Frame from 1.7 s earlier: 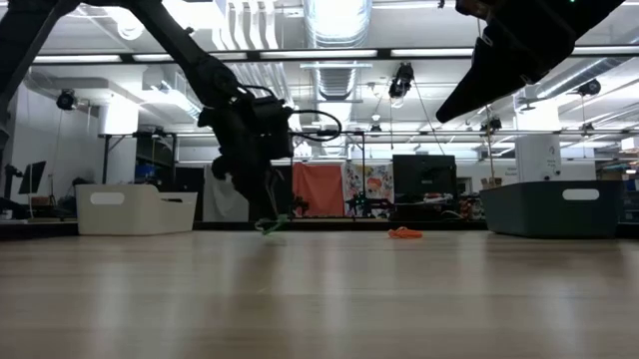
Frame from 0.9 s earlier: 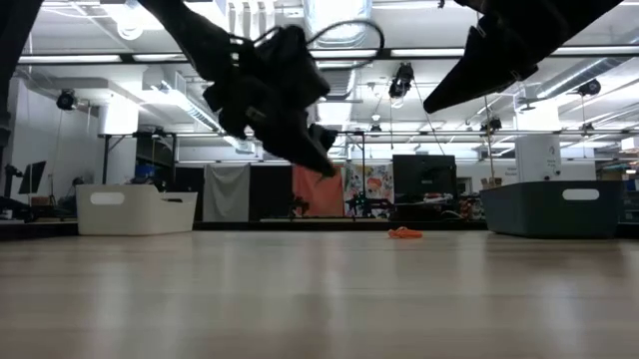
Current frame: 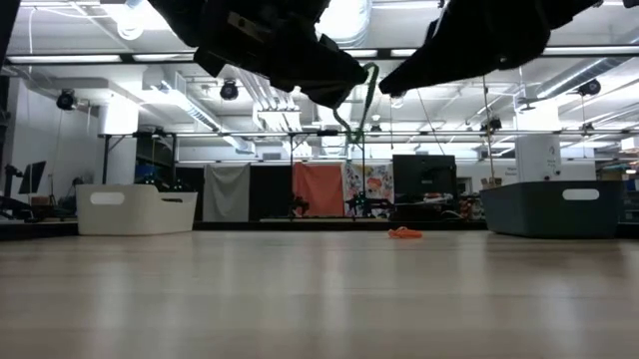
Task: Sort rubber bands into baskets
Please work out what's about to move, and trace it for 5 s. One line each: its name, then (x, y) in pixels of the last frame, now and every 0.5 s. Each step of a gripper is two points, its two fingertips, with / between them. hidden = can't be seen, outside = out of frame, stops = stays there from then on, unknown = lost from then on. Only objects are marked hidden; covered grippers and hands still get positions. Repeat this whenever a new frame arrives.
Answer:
green rubber band: (357, 102) (362, 97) (371, 93) (409, 120) (479, 155) hidden hidden hidden hidden hidden hidden
orange rubber band: (404, 233) (404, 233) (404, 233) (404, 233) (404, 233) (404, 233) (404, 233) (404, 233) (404, 233) (409, 233) (376, 184)
robot's left gripper: (356, 75)/(356, 75) (362, 69)/(362, 69) (363, 71)/(361, 69) (342, 122)/(337, 116) (338, 82)/(338, 78) (335, 81)/(335, 77) (307, 88)/(306, 83) (267, 46)/(264, 38) (275, 52)/(272, 44) (277, 64)/(276, 57) (278, 63)/(276, 56)
robot's right gripper: (384, 90)/(383, 89) (369, 89)/(369, 86) (368, 83)/(368, 83) (404, 98)/(404, 98) (505, 146)/(505, 146) (546, 166)/(549, 164) (516, 176)/(532, 167) (397, 166)/(408, 169) (391, 222)/(402, 218) (395, 232)/(396, 232) (364, 180)/(364, 180)

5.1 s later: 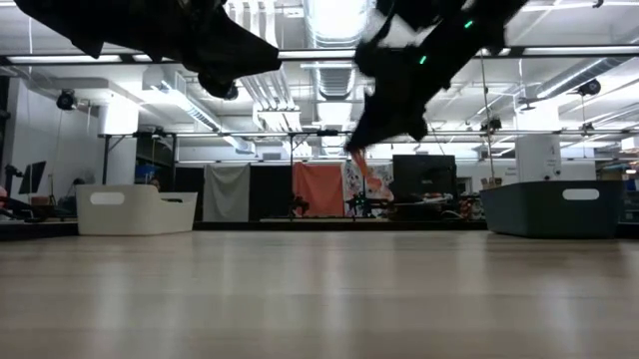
orange rubber band: (367, 172) (346, 34) (342, 26) (342, 26) (344, 26) (332, 31) (313, 36) hidden hidden hidden hidden
robot's left gripper: (278, 63)/(276, 56) (266, 33)/(260, 25) (307, 53)/(300, 40) (344, 47)/(337, 18) (356, 53)/(354, 37) (337, 75)/(337, 75) (213, 72)/(213, 72) outside outside outside outside
robot's right gripper: (351, 156)/(351, 156) (339, 17)/(339, 17) (334, 0)/(334, 1) outside (337, 0)/(337, 1) outside/(339, 4) (356, 23)/(347, 49) (353, 28)/(345, 53) (351, 28)/(343, 56) (351, 25)/(344, 59) outside/(332, 20)

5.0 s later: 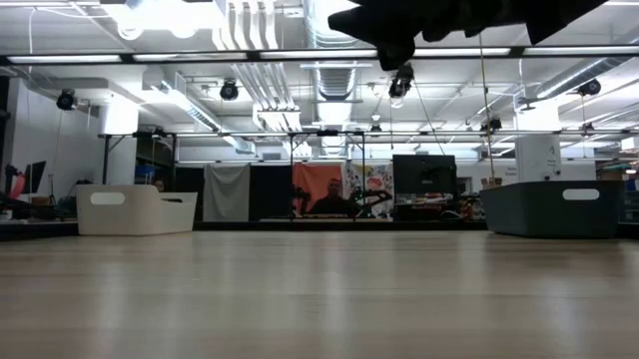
robot's left gripper: outside (216, 15)/(207, 10) (171, 25)/(165, 22) (167, 50)/(163, 47) (152, 35)/(149, 32) (153, 57)/(149, 54) (156, 78)/(151, 76) (159, 88)/(156, 86) (160, 90)/(157, 89) (161, 95)/(158, 94) (162, 99)/(158, 98)
robot's right gripper: outside/(332, 20) outside/(365, 18) (465, 5)/(444, 23) (510, 25)/(489, 41) (522, 19)/(501, 34) (535, 18)/(513, 33) (541, 19)/(518, 34) (531, 46)/(511, 70) (530, 54)/(510, 78) stops

